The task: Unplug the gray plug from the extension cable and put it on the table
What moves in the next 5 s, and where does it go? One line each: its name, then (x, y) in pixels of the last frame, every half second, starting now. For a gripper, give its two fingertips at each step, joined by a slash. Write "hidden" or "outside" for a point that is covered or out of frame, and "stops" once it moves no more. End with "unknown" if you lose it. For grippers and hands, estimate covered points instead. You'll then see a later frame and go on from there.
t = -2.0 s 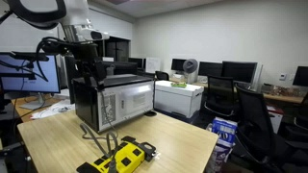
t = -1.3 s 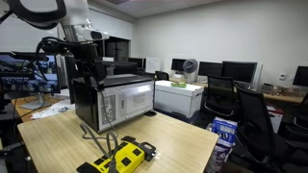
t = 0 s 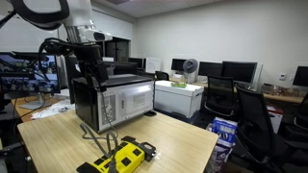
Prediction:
gripper: (103, 92)/(92, 87) (112, 98)/(99, 93) (118, 112)/(104, 105) (129, 124)/(114, 116) (127, 139)/(112, 128) (130, 150)/(115, 137) (124, 161)/(110, 147) (124, 167)/(111, 151) (123, 171)/(110, 156) outside/(115, 160) outside/(114, 158)

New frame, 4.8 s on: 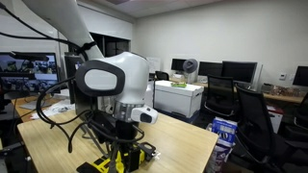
gripper: outside/(114, 161) (122, 171)/(115, 160) (116, 171)/(113, 166) (116, 171)/(113, 166) (118, 159)/(115, 153) (118, 156)/(112, 146) (114, 164)/(104, 146) (112, 169)/(102, 150) outside/(105, 154) outside/(109, 160) outside/(108, 164)

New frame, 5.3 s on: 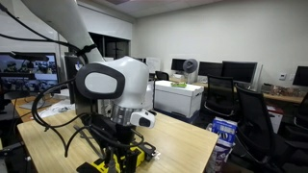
gripper: outside/(108, 164) outside/(109, 170) outside/(109, 171) outside/(109, 170) (117, 166)/(113, 160) (116, 167)/(108, 153) (117, 169)/(106, 154) (113, 169)/(108, 163) (112, 168)/(109, 164) (112, 166)/(109, 163) (112, 164)/(109, 161)

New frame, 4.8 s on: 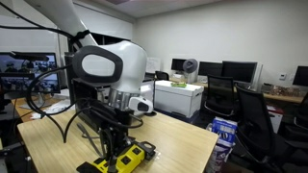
gray plug: (112, 165) (113, 163) (119, 151) (120, 147) (121, 146) (121, 147) (123, 148) (126, 150) (127, 151) stops
gripper: (112, 165)/(109, 161) (112, 164)/(109, 161) (119, 148)/(116, 146) (121, 143)/(118, 141) (121, 144)/(118, 142) (120, 146)/(117, 143) (126, 148)/(122, 146) (127, 150)/(123, 148) (127, 149)/(124, 146) (128, 150)/(125, 148) (129, 150)/(126, 148)

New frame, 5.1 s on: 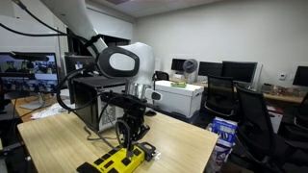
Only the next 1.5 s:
gray plug: (129, 152) (138, 154) (132, 171) (132, 171)
gripper: (130, 150)/(126, 148) (140, 151)/(135, 149) (152, 139)/(139, 135) (145, 109)/(133, 107)

